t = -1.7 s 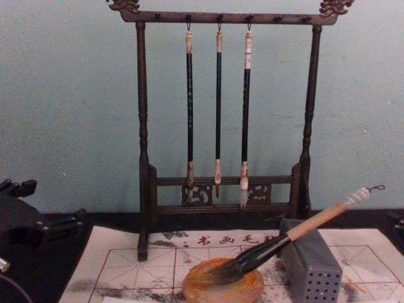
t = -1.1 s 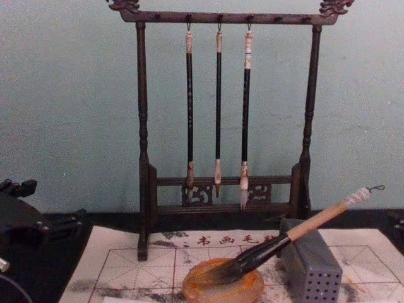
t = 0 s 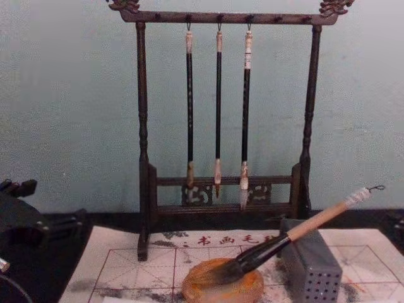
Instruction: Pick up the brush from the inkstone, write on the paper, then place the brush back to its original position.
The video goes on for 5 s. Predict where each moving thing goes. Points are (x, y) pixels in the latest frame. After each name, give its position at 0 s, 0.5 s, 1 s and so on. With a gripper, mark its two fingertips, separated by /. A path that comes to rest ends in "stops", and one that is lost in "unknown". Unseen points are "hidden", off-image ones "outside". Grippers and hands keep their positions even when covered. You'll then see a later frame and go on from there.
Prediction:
robot's right gripper: (393, 215)/outside (393, 215)/outside (395, 205)/outside (399, 185)/outside (393, 180)/outside (376, 182)/(402, 210) (357, 182)/(373, 216) (342, 177)/(355, 212) (337, 177)/(349, 212) stops

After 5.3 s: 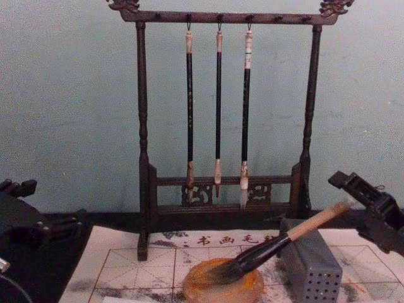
large calligraphy brush with wooden handle: (280, 242) (280, 242) (280, 241) (280, 240) (279, 237) (279, 225) (279, 223) (292, 229) (306, 237) (313, 238) (319, 242)
robot's right gripper: (338, 177)/(350, 213) (338, 180)/(348, 209) (341, 189)/(346, 202) (344, 193)/(346, 200) (344, 193)/(346, 200) (347, 177)/(349, 184) (349, 165)/(350, 172) (361, 160)/(362, 167) (369, 157)/(372, 163) (375, 154)/(378, 159) (374, 155)/(378, 158)

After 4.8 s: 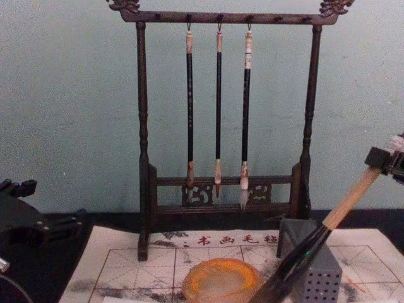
large calligraphy brush with wooden handle: (316, 240) (323, 245) (326, 252) (325, 258) (331, 259) (342, 259) (353, 258) (353, 242) (351, 227) (340, 213) (323, 204)
robot's right gripper: (374, 154)/(377, 158) (376, 155)/(380, 158) (375, 160)/(379, 163) (370, 164)/(375, 166) (372, 171)/(376, 172) (384, 169)/(389, 171) (397, 166)/(402, 168) (403, 162)/outside outside (403, 128)/outside (391, 128)/(395, 134)

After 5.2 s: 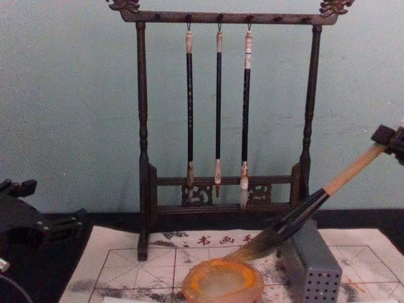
large calligraphy brush with wooden handle: (315, 201) (293, 212) (284, 220) (283, 229) (284, 235) stops
robot's right gripper: (381, 132)/(384, 139) (352, 154)/(356, 160) (345, 166)/(349, 172) (344, 176)/(347, 183) (346, 185)/(349, 192) (350, 188)/(353, 195) (349, 187)/(353, 194) (349, 187)/(352, 194) (343, 179)/(354, 200) (341, 172)/(358, 207) (342, 171)/(361, 204)

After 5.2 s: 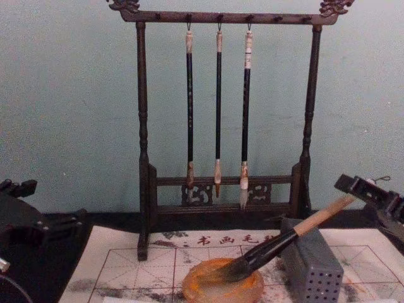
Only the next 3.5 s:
robot's right gripper: (343, 180)/(367, 208) (356, 217)/(393, 224) (354, 226)/(400, 226) stops

